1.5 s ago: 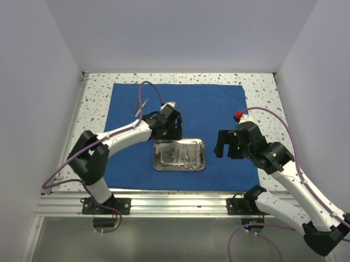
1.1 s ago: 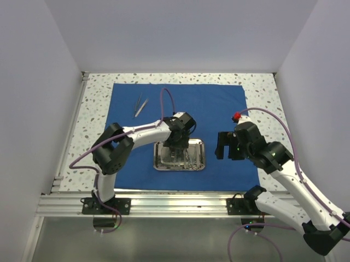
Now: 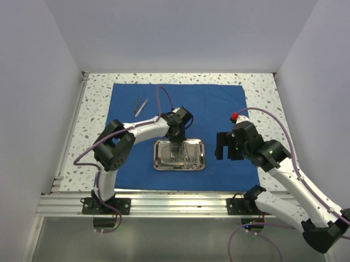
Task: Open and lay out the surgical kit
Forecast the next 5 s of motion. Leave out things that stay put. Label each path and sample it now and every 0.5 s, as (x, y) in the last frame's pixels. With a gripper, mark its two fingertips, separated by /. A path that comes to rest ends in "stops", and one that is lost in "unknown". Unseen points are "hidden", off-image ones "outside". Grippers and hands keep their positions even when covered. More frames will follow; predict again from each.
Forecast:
slim steel scalpel handle: (179, 153) (176, 153) (173, 153) (172, 153) (171, 153) (171, 154) (171, 154) (178, 136) (173, 117) stops
robot's left gripper: (180, 142)/(180, 142) (174, 144)/(174, 144) (173, 143)/(174, 143) (173, 142)/(174, 142) (172, 142)/(175, 142) (170, 144)/(175, 144) (172, 143)/(173, 143) (179, 124)/(180, 124) (173, 105)/(173, 105) (167, 97)/(179, 96) (170, 148)/(181, 150)

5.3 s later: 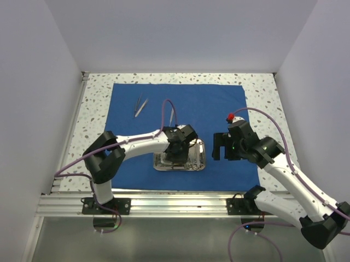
slim steel scalpel handle: (174, 156) hidden (174, 157) (175, 157) (178, 147) (175, 115) (175, 116) (176, 116) (176, 116) (176, 116) hidden
robot's left gripper: (173, 161)/(183, 162) (168, 165)/(177, 165) (172, 165)/(177, 165) (176, 164)/(176, 164) (179, 147)/(179, 147) (176, 116)/(176, 116) (165, 117)/(174, 118) (169, 125)/(180, 127) (181, 155)/(190, 157) (180, 150)/(188, 151) (176, 142)/(181, 142)

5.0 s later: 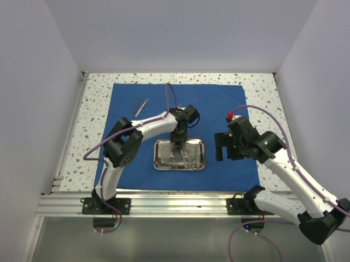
wide steel scalpel handle: (183, 156) (180, 156) (181, 151) (178, 133) (170, 114) (168, 111) stops
steel ring-handled forceps: (189, 157) (189, 157) (189, 157) (189, 157) (189, 157) (189, 157) (189, 157) (188, 157) (182, 157) (177, 156) (177, 156)
steel scissors: (190, 159) (190, 159) (190, 159) (190, 159) (190, 159) (190, 159) (190, 159) (190, 159) (183, 158) (178, 157) (179, 158)
robot's left gripper: (176, 142)/(180, 143) (180, 143)/(181, 143) (180, 142)/(180, 142) (180, 118)/(180, 118) (169, 100)/(169, 100) (163, 102)/(179, 101) (147, 111)/(164, 110) (141, 116)/(159, 115) (139, 119)/(157, 118) (140, 119)/(157, 119) (142, 117)/(159, 118)
robot's right gripper: (217, 157)/(237, 154) (216, 157)/(236, 154) (216, 156)/(236, 154) (216, 155)/(237, 152) (218, 153)/(238, 151) (201, 151)/(219, 149) (191, 152)/(201, 152) (195, 151)/(200, 151) (194, 151)/(197, 151) (188, 153)/(194, 153) (191, 151)/(191, 151)

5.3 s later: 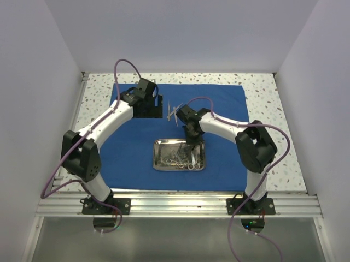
steel scissors: (194, 157) (193, 146) (193, 141) (193, 141) (193, 141) (193, 141) (201, 127) (209, 111) stops
robot's left gripper: (143, 116)/(160, 116) (143, 116)/(160, 117) (142, 116)/(160, 117) (143, 117)/(160, 118) (143, 117)/(160, 118) (143, 117)/(159, 118) (142, 116)/(159, 117) (144, 113)/(161, 114) (163, 124)/(180, 128) (173, 142)/(188, 149) (175, 145)/(186, 150)
robot's right gripper: (192, 148)/(192, 148) (200, 128)/(200, 128) (203, 106)/(209, 106) (188, 125)/(199, 124) (185, 130)/(195, 130) (190, 134)/(192, 134) (199, 117)/(200, 116) (206, 101)/(215, 102) (207, 114)/(223, 116) (211, 121)/(228, 124) (217, 133)/(235, 136)

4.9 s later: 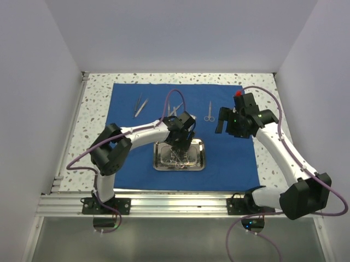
steel ring-handled forceps: (177, 156) (177, 156) (181, 146) (197, 126) (205, 118) (210, 111) hidden (210, 111) stops
steel scissors: (179, 158) (179, 158) (179, 158) (179, 158) (179, 158) (179, 158) (179, 158) (179, 158) (179, 158) (178, 154) (177, 148)
robot's left gripper: (174, 145)/(186, 150) (180, 142)/(185, 144) (182, 140)/(182, 140) (203, 110)/(203, 110) (211, 98)/(211, 98) (200, 87)/(217, 89) (158, 89)/(178, 88) (124, 114)/(144, 110) (109, 119)/(129, 113) (104, 117)/(125, 110) (115, 117)/(135, 114)
robot's right gripper: (216, 132)/(234, 135) (220, 139)/(238, 142) (220, 140)/(239, 143) (223, 143)/(241, 146) (228, 151)/(247, 153) (224, 144)/(243, 147) (180, 146)/(193, 142) (166, 155)/(176, 150) (158, 155)/(166, 149) (168, 140)/(177, 138) (170, 137)/(180, 135)

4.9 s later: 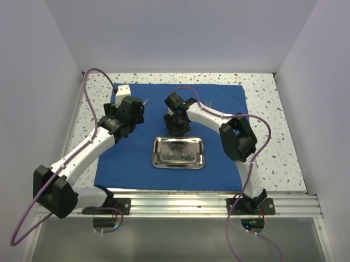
robot's left gripper: (114, 118)/(135, 115) (115, 115)/(135, 111) (114, 114)/(134, 110) (111, 115)/(131, 110) (107, 117)/(128, 113) (105, 122)/(126, 117) (107, 122)/(128, 118) (104, 122)/(125, 117) (95, 126)/(116, 120) (97, 126)/(117, 121) (98, 126)/(119, 121)
robot's right gripper: (171, 137)/(181, 135) (170, 136)/(180, 133) (168, 142)/(178, 138) (170, 148)/(179, 142) (174, 144)/(175, 144) (174, 145)/(174, 145) (173, 140)/(179, 137) (163, 137)/(171, 134) (167, 139)/(173, 136) (167, 135)/(174, 133) (167, 144)/(174, 142)

